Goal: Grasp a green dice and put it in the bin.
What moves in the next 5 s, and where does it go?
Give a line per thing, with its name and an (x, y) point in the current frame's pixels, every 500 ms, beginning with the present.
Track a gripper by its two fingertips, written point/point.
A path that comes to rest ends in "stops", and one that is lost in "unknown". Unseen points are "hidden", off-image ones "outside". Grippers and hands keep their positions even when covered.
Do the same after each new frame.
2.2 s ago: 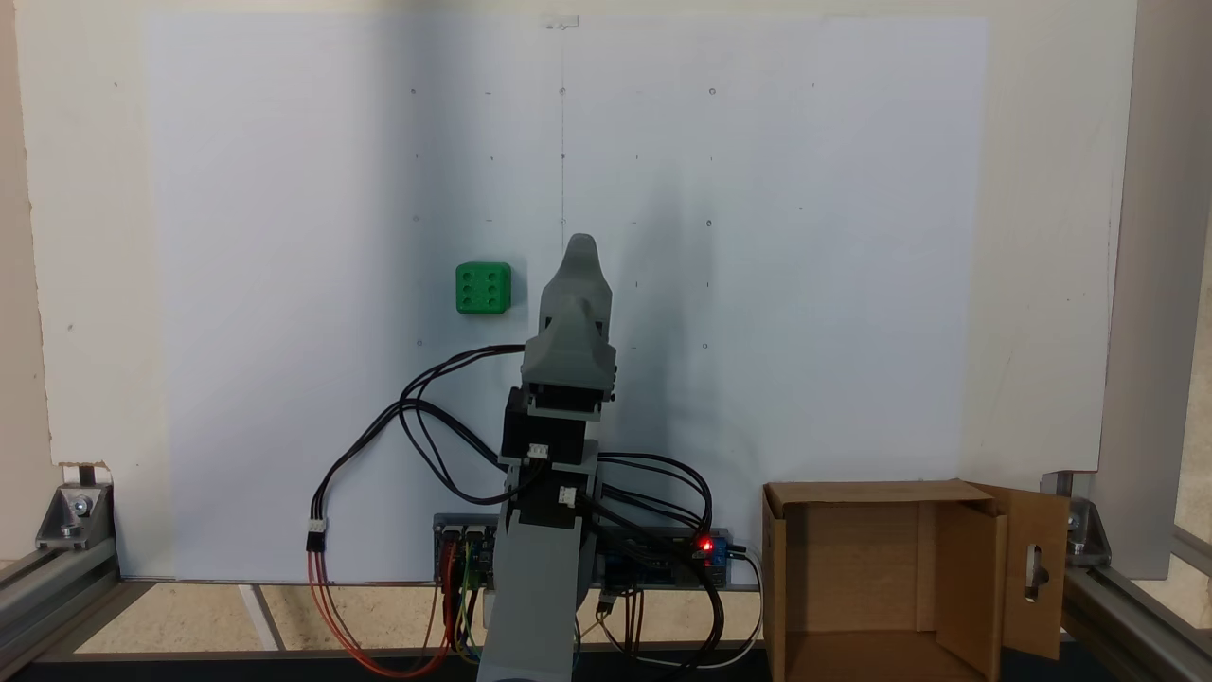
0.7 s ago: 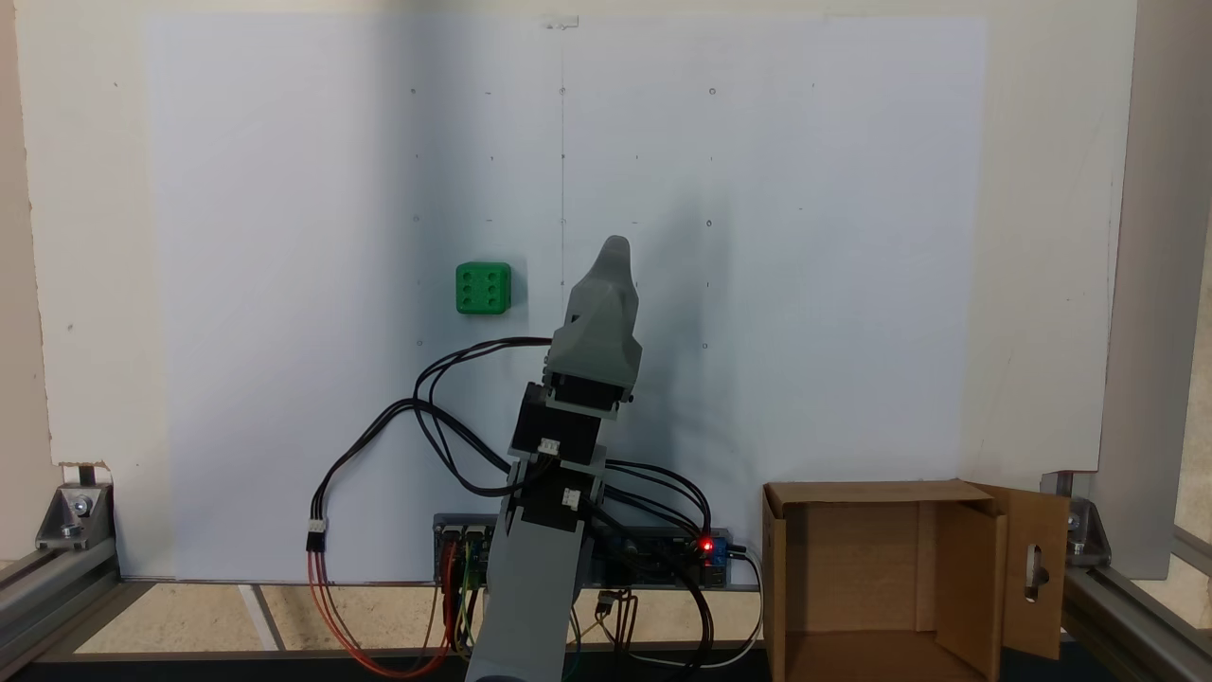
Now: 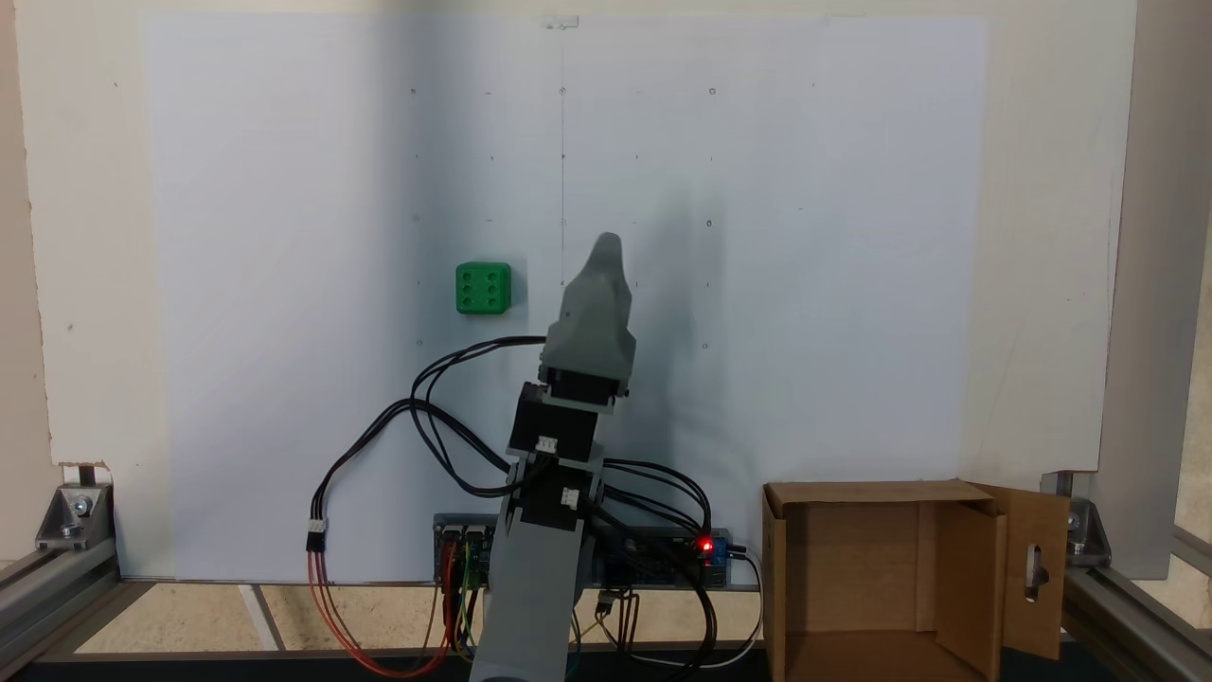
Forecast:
gray robot gripper: (608, 277)/(610, 235) (597, 203)/(597, 214) (559, 232)/(557, 257) (521, 261)/(518, 300) (485, 263)/(484, 323) (468, 242)/(470, 320) (475, 244)/(472, 324) (481, 244)/(472, 325) (484, 242)/(474, 323) stops

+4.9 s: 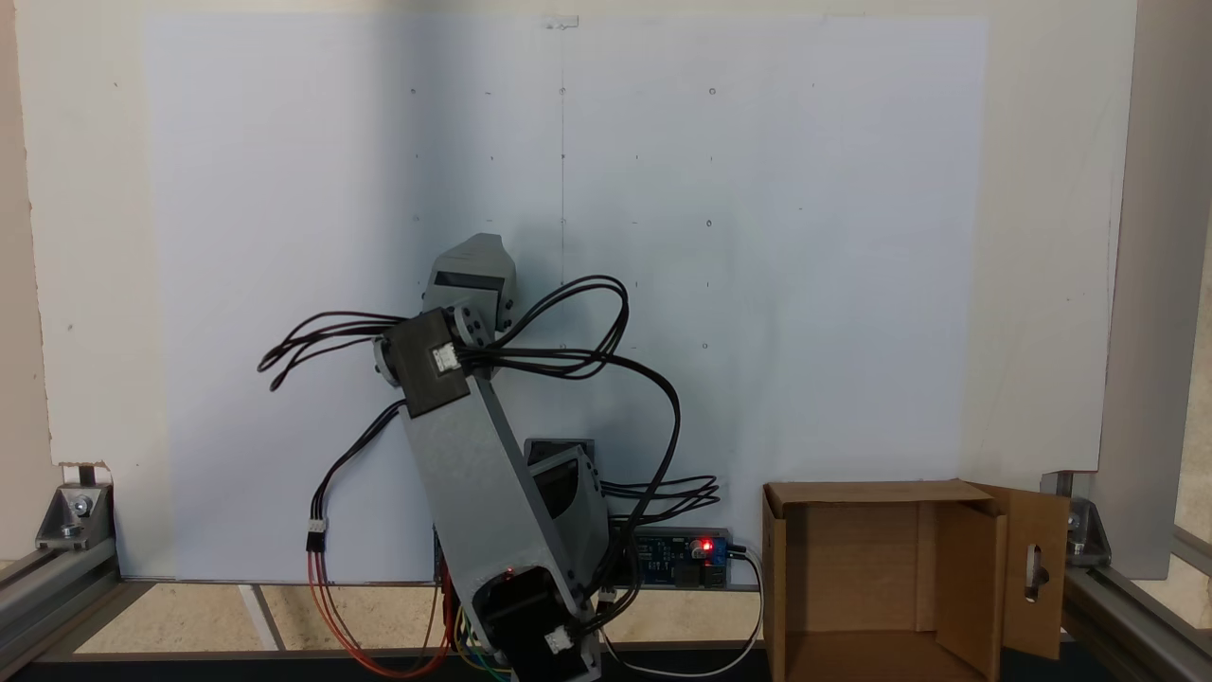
green dice: hidden hidden hidden hidden hidden hidden hidden hidden (748, 368) (858, 485) (869, 559)
gray robot gripper: (489, 235)/(479, 316) (482, 235)/(474, 318) (482, 231)/(474, 316) (484, 231)/(477, 316) (486, 230)/(479, 315) (487, 242)/(481, 314) (491, 264)/(486, 316) (553, 260)/(539, 313) (774, 354)/(733, 386) (894, 484)/(836, 493) (932, 570)/(859, 567)

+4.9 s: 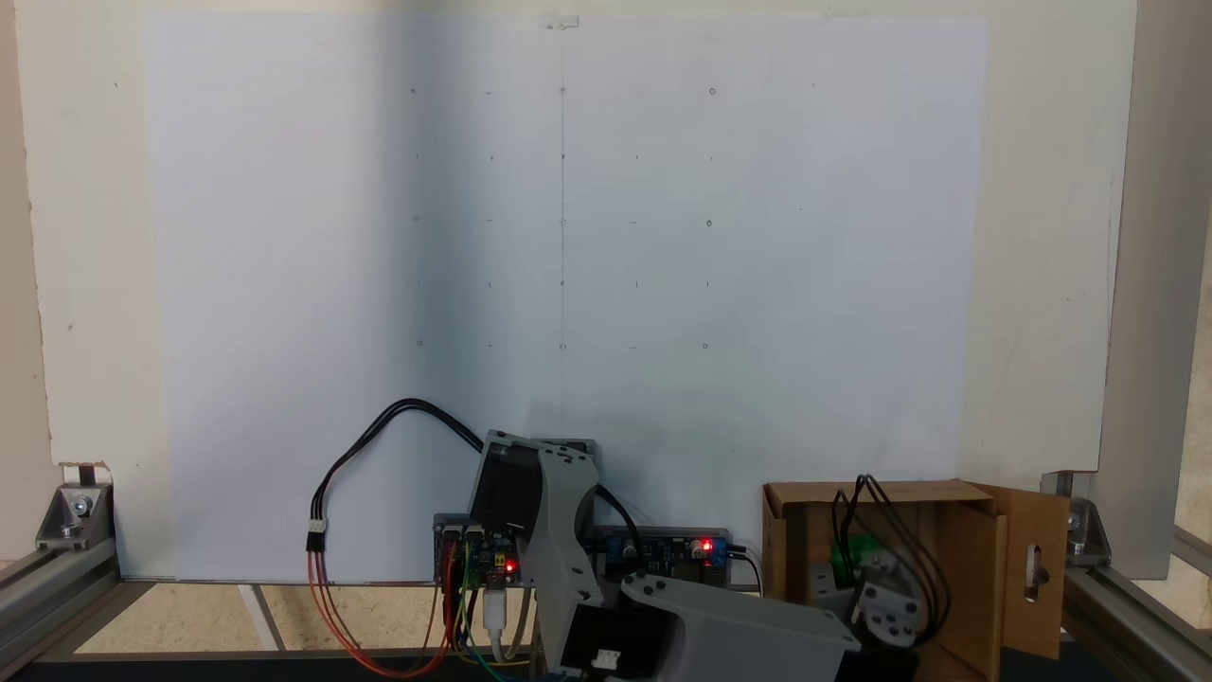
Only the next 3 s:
green dice: (864, 563) (890, 546) stops
gray robot gripper: (903, 570)/(839, 565) (1047, 568)/(937, 578) (845, 169)/(822, 207) (600, 176)/(596, 199) (550, 190)/(550, 205) (545, 230)/(543, 217) (540, 277)/(536, 231)

